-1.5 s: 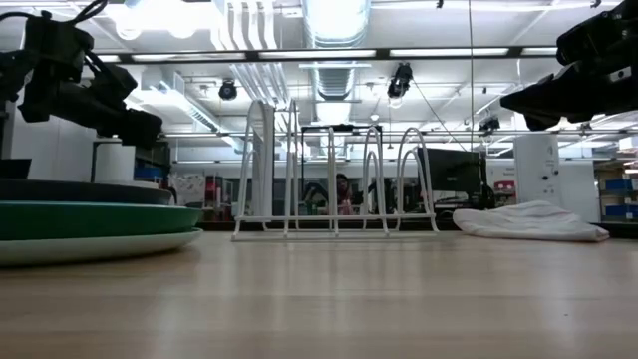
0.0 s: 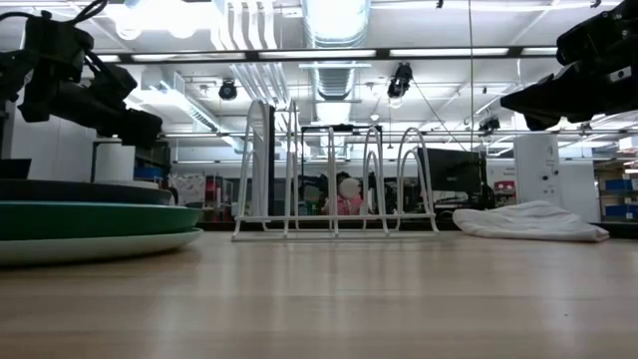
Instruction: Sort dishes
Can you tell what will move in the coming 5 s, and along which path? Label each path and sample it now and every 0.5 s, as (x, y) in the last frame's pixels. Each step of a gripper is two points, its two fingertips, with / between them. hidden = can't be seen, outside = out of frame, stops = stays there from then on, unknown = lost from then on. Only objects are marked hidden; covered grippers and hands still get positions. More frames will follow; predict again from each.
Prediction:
robot's left gripper: (148, 129)/(148, 129) (156, 129)/(156, 129) (194, 27)/(194, 27) outside (188, 42)/(188, 42) (145, 75)/(145, 75) (95, 126)/(95, 126) (111, 126)/(111, 126) (84, 155)/(84, 155) (62, 175)/(63, 174) (61, 186)/(68, 186)
robot's right gripper: (504, 103)/(502, 103) (504, 103)/(502, 103) (500, 71)/(498, 71) (500, 67)/(498, 69) (494, 68)/(493, 69) (500, 22)/(499, 24) (479, 41)/(479, 43) (462, 63)/(461, 65) (460, 53)/(460, 54) stops

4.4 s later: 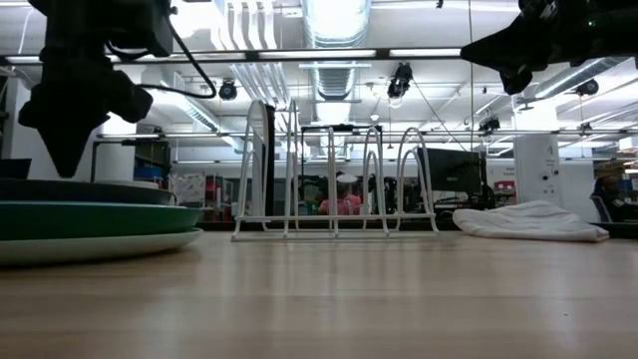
dark gray plate: (55, 197) (55, 197) (55, 197) (55, 197) (55, 197) (69, 184) (103, 151) (169, 89) (229, 51) (270, 44) (312, 36)
robot's left gripper: (64, 173)/(64, 173) (62, 184)/(68, 184) (56, 195)/(61, 197) (54, 201)/(58, 203) (56, 201)/(60, 204) (56, 202)/(57, 202) (79, 144)/(79, 144) (151, 61)/(151, 61) (243, 13)/(243, 13) (277, 1)/(277, 1) (287, 6)/(287, 6)
robot's right gripper: (460, 54)/(460, 55) (460, 55)/(460, 57) (460, 56)/(460, 58) (461, 61)/(460, 62) (461, 61)/(460, 62) (461, 61)/(460, 62) (462, 64)/(461, 65) (462, 65)/(461, 66) (459, 16)/(459, 18) (447, 11)/(447, 12) (402, 12)/(405, 22)

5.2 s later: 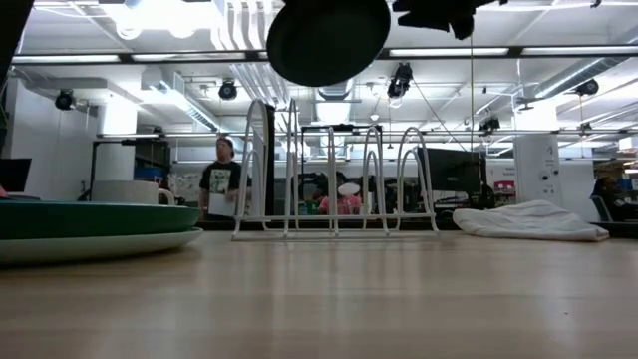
dark gray plate: (328, 33) (332, 23) (345, 27) (361, 35) (373, 4) (389, 2) (395, 2) (418, 0) (446, 0) (469, 0) (462, 0)
robot's left gripper: (295, 2)/(295, 2) outside (311, 1)/(311, 1) (310, 14)/(310, 14) outside (313, 5)/(313, 5) outside outside outside outside outside
robot's right gripper: (391, 9)/(396, 22) (413, 3)/(420, 17) (435, 25)/(440, 34) (477, 3)/(474, 23) outside/(484, 7) outside/(475, 9) outside/(475, 0) outside outside outside outside

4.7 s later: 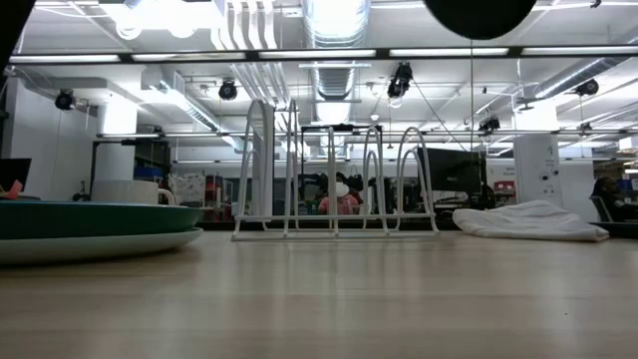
dark gray plate: (478, 0) (451, 0) (424, 0) (397, 0) (389, 23) (381, 46) (385, 64) (406, 74) stops
white wire dish rack: (334, 177) (334, 177) (334, 177) (334, 177) (334, 177) (334, 177) (339, 177) (353, 177) stops
robot's left gripper: outside outside outside outside (349, 30)/(352, 29) (350, 60)/(353, 59) (361, 77)/(364, 76) (391, 74)/(394, 73) (388, 84)/(391, 83) (385, 86)/(388, 86) (384, 76)/(387, 76)
robot's right gripper: outside outside outside outside/(488, 5) outside/(494, 11) (499, 21)/(497, 29) (500, 26)/(498, 33) (502, 40)/(500, 46) (508, 45)/(505, 52) (509, 52)/(507, 59) (509, 52)/(507, 59)

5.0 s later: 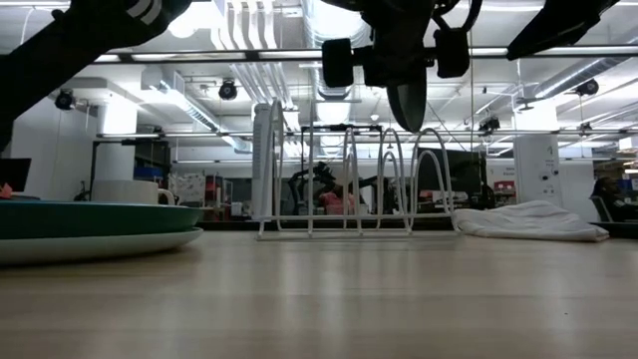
dark gray plate: (405, 77) (404, 82) (405, 87) (404, 94) (401, 109) (411, 153) (411, 153) (407, 154) (416, 163) (410, 181) (409, 184)
robot's left gripper: (384, 76)/(387, 76) (384, 83)/(390, 83) (386, 86)/(392, 86) (387, 88)/(395, 87) (381, 89)/(398, 88) (381, 90)/(398, 89) (381, 87)/(399, 86) (378, 90)/(395, 89) (376, 90)/(396, 88) (383, 61)/(411, 61) outside

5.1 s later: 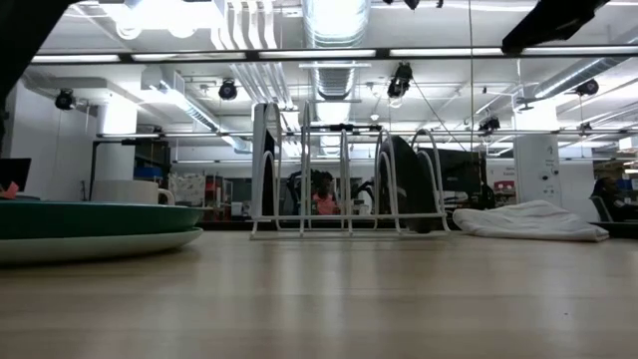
robot's left gripper: outside/(412, 2) (359, 68)/(359, 68) (317, 46)/(317, 46) (301, 29)/(301, 29) (293, 25)/(293, 25) (286, 14)/(286, 14) (286, 15)/(286, 15) (286, 15)/(286, 15) (286, 15)/(286, 15) (286, 17)/(286, 17) (284, 23)/(284, 23)
robot's right gripper: (501, 43)/(500, 48) (462, 28)/(462, 28) (428, 77)/(428, 77) (402, 121)/(402, 121) (396, 131)/(396, 131) (400, 134)/(400, 134) (401, 138)/(401, 138) (402, 139)/(402, 139) (409, 118)/(409, 118) (392, 126)/(392, 126) (390, 131)/(390, 131)

